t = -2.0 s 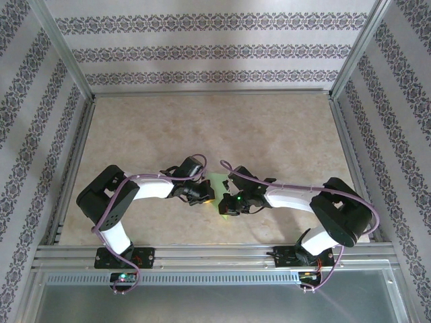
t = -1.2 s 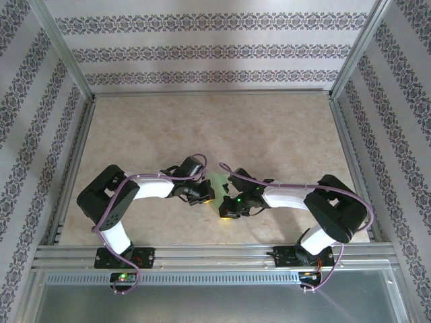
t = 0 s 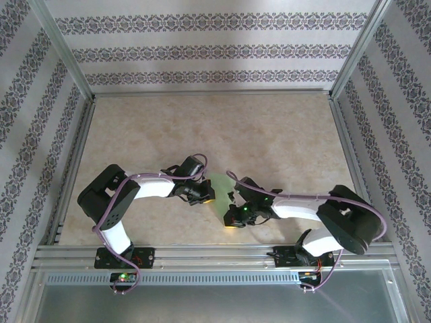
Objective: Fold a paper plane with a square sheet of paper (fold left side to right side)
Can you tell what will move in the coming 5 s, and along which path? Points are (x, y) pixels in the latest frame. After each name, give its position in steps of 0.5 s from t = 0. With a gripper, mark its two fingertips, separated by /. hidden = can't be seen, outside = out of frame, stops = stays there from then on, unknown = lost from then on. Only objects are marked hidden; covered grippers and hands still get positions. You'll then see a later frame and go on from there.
robot's left gripper: (214, 199)/(214, 199) (215, 198)/(216, 198) (216, 197)/(216, 197) (214, 196)/(216, 195) (219, 195)/(220, 195) (222, 203)/(223, 203) (219, 200)/(219, 200) (217, 197)/(217, 197) (199, 184)/(199, 184) (213, 192)/(213, 192) (218, 197)/(218, 197)
robot's right gripper: (224, 225)/(225, 225) (229, 212)/(229, 212) (223, 213)/(224, 213) stops

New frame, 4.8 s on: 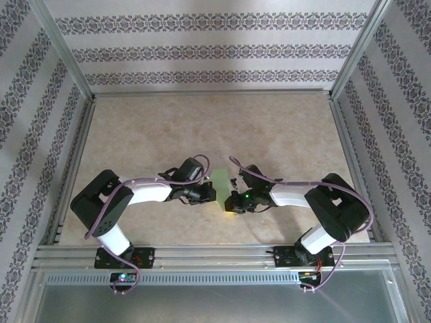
robot's left gripper: (216, 199)/(216, 199) (217, 197)/(217, 197) (216, 197)/(217, 197) (216, 197)/(217, 197) (217, 198)/(217, 198) (217, 198)/(218, 198) (218, 190)/(222, 189) (198, 180)/(206, 176) (197, 182)/(205, 178) (201, 180)/(209, 175) (207, 180)/(213, 176)
robot's right gripper: (226, 210)/(226, 210) (226, 210)/(226, 210) (227, 208)/(227, 208) (221, 204)/(221, 204) (223, 207)/(224, 207) (236, 216)/(236, 216) (239, 192)/(249, 195) (229, 187)/(237, 188) (226, 187)/(230, 187) (230, 184)/(230, 184) (233, 182)/(233, 182)

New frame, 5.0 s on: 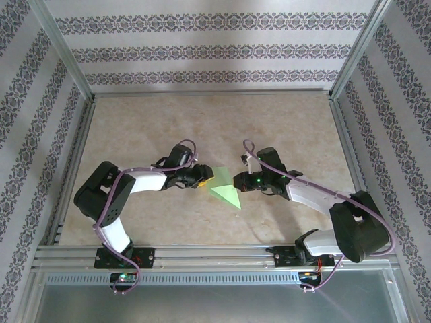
robot's left gripper: (208, 180)/(213, 176) (212, 175)/(215, 173) (214, 173)/(217, 171) (216, 170)/(218, 168) (216, 170)/(219, 168) (215, 170)/(219, 167) (191, 164)/(196, 158) (188, 179)/(195, 175) (208, 186)/(215, 183) (215, 186)/(222, 183) (215, 186)/(222, 183)
robot's right gripper: (233, 182)/(233, 182) (238, 182)/(245, 181) (230, 197)/(239, 193) (224, 199)/(234, 194) (227, 198)/(234, 194) (230, 198)/(231, 197) (230, 199)/(230, 199) (229, 203)/(229, 203) (226, 203)/(226, 203) stops

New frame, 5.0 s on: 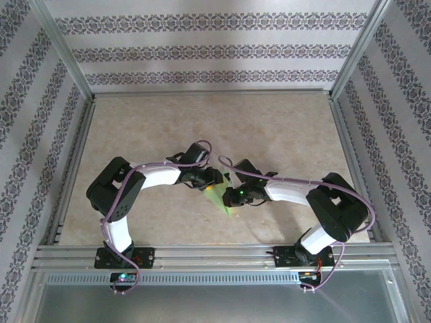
robot's left gripper: (215, 186)/(222, 183) (214, 186)/(222, 183) (214, 186)/(222, 183) (214, 186)/(222, 183) (214, 186)/(222, 183) (214, 186)/(222, 183) (214, 186)/(222, 183) (214, 186)/(222, 183) (214, 186)/(222, 184) (214, 186)/(222, 183) (209, 171)/(215, 170)
robot's right gripper: (224, 203)/(225, 203) (223, 203)/(225, 203) (222, 199)/(227, 199) (225, 190)/(232, 191) (224, 193)/(227, 194) (228, 195)/(228, 195) (229, 195)/(229, 195) (228, 194)/(229, 194) (228, 195)/(229, 195) (227, 194)/(227, 194) (225, 195)/(225, 195)

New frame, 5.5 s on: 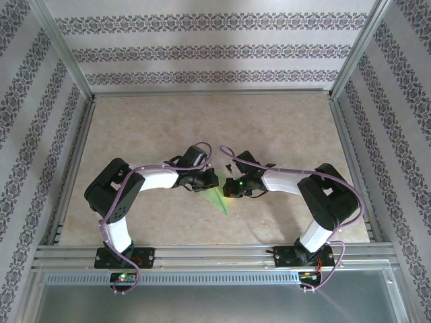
robot's right gripper: (225, 195)/(225, 195) (225, 195)/(225, 195) (224, 194)/(226, 194) (228, 188)/(233, 189) (220, 201)/(221, 201) (221, 207)/(221, 207) (221, 209)/(222, 209) stops

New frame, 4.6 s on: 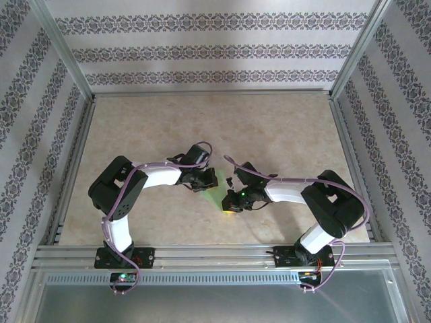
robot's left gripper: (216, 186)/(216, 186) (215, 186)/(216, 186) (215, 186)/(216, 186) (215, 187)/(216, 187) (215, 186)/(215, 186) (215, 186)/(215, 186) (215, 186)/(215, 186) (215, 183)/(217, 183) (216, 188)/(216, 188) (220, 193)/(220, 193) (220, 195)/(220, 195)

